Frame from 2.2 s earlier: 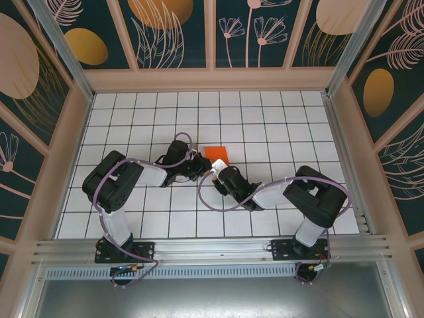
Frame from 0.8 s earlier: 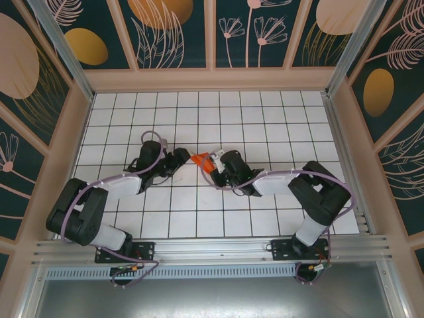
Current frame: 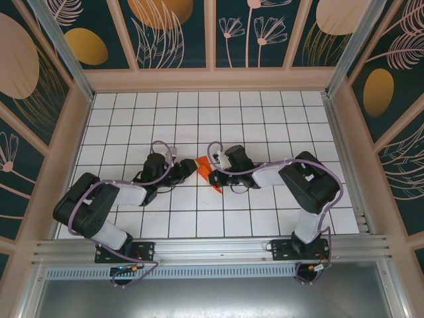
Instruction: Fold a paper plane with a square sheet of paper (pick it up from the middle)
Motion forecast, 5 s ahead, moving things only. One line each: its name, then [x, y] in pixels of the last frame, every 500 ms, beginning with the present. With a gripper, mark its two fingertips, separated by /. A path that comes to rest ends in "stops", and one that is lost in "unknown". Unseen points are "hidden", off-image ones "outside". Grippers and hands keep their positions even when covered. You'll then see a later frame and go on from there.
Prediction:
robot's left gripper: [194, 170]/[199, 165] [201, 170]/[205, 166] [202, 173]/[206, 169] stops
robot's right gripper: [209, 179]/[209, 179] [209, 178]/[209, 178] [209, 178]/[209, 178] [209, 178]/[209, 178] [208, 178]/[209, 178] [210, 180]/[212, 180] [213, 182]/[214, 182] [212, 180]/[215, 180] [214, 183]/[216, 183] [215, 185]/[216, 185] [217, 186]/[218, 186]

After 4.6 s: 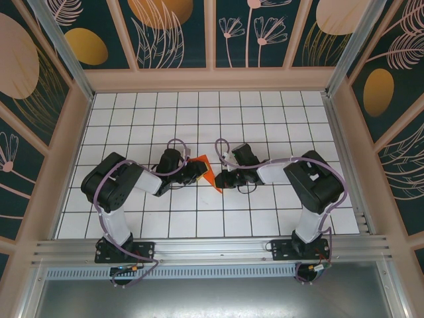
robot's right gripper: [215, 185]/[216, 185] [217, 186]/[218, 186] [216, 181]/[222, 181] [209, 179]/[209, 179] [210, 179]/[211, 179] [210, 180]/[211, 180] [215, 185]/[215, 185] [222, 193]/[222, 193] [214, 178]/[214, 178] [213, 183]/[213, 183] [225, 196]/[225, 196]

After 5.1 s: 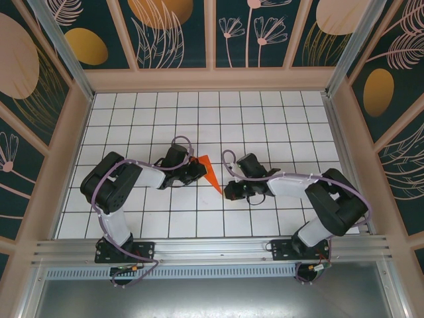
robot's left gripper: [206, 172]/[206, 172] [206, 172]/[206, 172] [202, 168]/[205, 166] [203, 164]/[206, 162] [202, 166]/[206, 165] [201, 166]/[206, 165] [191, 157]/[195, 156] [188, 147]/[188, 147] [203, 169]/[203, 169] [200, 166]/[201, 166] [186, 154]/[186, 154]
robot's right gripper: [225, 195]/[226, 195] [211, 181]/[212, 181] stops

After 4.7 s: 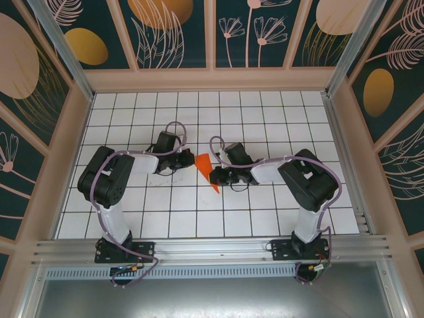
robot's left gripper: [193, 160]/[194, 160] [187, 152]/[188, 152] [200, 164]/[200, 164] [199, 166]/[200, 166] [199, 165]/[200, 165] [200, 164]/[200, 164] [189, 155]/[202, 152] [191, 166]/[208, 161] [191, 170]/[203, 165] [192, 170]/[198, 167] [194, 165]/[194, 165]
robot's right gripper: [210, 180]/[210, 180] [210, 180]/[210, 180] [208, 180]/[209, 180] [206, 177]/[207, 177] [206, 180]/[206, 180] [214, 191]/[214, 191] [232, 159]/[243, 160] [241, 162]/[259, 166] [238, 162]/[255, 166] stops

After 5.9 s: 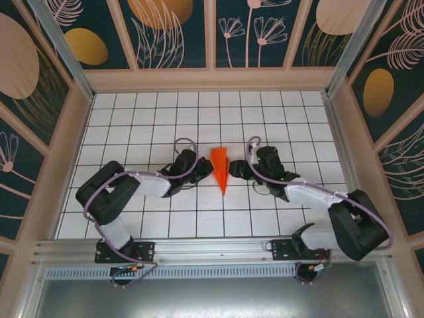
orange folded paper: [220, 167] [219, 169] [219, 171] [220, 170] [221, 169] [220, 168] [218, 163] [218, 152] [221, 143] [223, 138] [223, 138]
robot's left gripper: [212, 166]/[212, 166] [210, 171]/[210, 171] [210, 171]/[210, 171] [210, 171]/[210, 171] [203, 170]/[212, 165] [176, 169]/[192, 157] [168, 173]/[185, 161] [165, 174]/[183, 163] [165, 176]/[183, 165] [158, 155]/[178, 145] [113, 150]/[137, 139]
robot's right gripper: [230, 165]/[241, 166] [215, 171]/[224, 171] [216, 174]/[228, 175] [218, 177]/[226, 178] [221, 175]/[223, 175] [222, 172]/[224, 172] [220, 171]/[222, 171] [223, 146]/[223, 146] [224, 143]/[227, 143] [222, 130]/[232, 131] [286, 120]/[308, 131]

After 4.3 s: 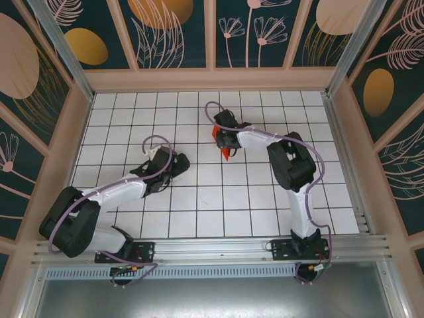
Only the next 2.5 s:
robot's left gripper: [164, 172]/[183, 161] [131, 140]/[154, 128] [102, 160]/[125, 149] [106, 152]/[130, 146] [112, 149]/[136, 144] [111, 147]/[135, 142]
robot's right gripper: [223, 141]/[228, 142] [250, 105]/[271, 111] [303, 141]/[324, 153] [297, 140]/[319, 148] [291, 142]/[313, 147] [290, 141]/[312, 146]

